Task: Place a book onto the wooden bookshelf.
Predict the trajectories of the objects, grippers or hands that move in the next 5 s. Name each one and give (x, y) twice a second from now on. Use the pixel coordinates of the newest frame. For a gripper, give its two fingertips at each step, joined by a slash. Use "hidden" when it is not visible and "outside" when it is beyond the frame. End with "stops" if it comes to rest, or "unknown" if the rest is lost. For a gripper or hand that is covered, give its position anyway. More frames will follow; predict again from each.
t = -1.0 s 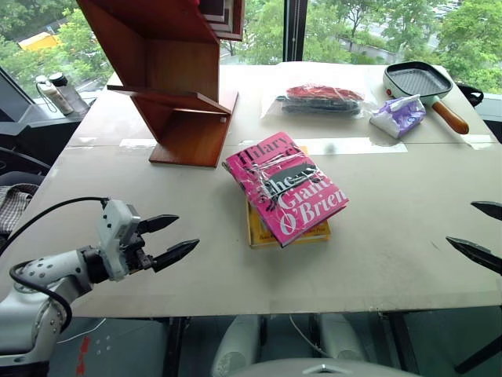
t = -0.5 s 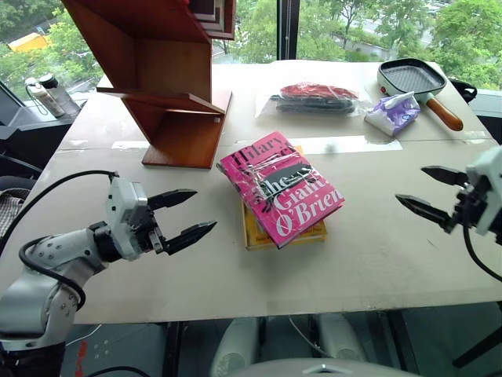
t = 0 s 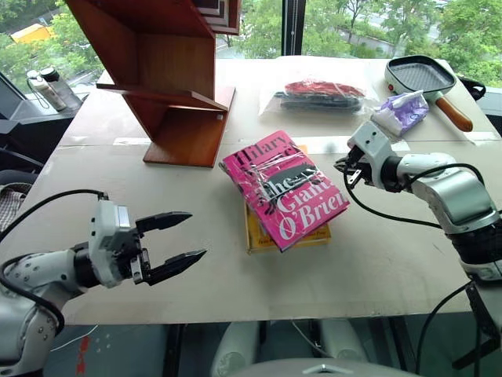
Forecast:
pink hardcover book: (283, 187) (272, 190) (259, 195) (253, 196) (256, 195) (258, 186) (249, 170) (251, 28) (168, 46) (174, 86) (174, 86)
left gripper: (193, 214)/(207, 251) (185, 223)/(200, 249) (179, 226)/(197, 240) (199, 218)/(206, 226) (229, 194)/(226, 213) (234, 185)/(232, 202) (222, 177)/(219, 187) (219, 35)/(213, 50) (177, 58)/(173, 69) (177, 79)/(169, 105) (195, 50)/(212, 106)
right gripper: (336, 162)/(333, 166) (333, 168)/(330, 174) (338, 174)/(335, 183) (362, 182)/(358, 214) (376, 166)/(374, 218) (374, 156)/(375, 209) (379, 157)/(377, 208) (418, 121)/(405, 166) (407, 111)/(393, 156) (406, 120)/(391, 168) (412, 125)/(396, 169)

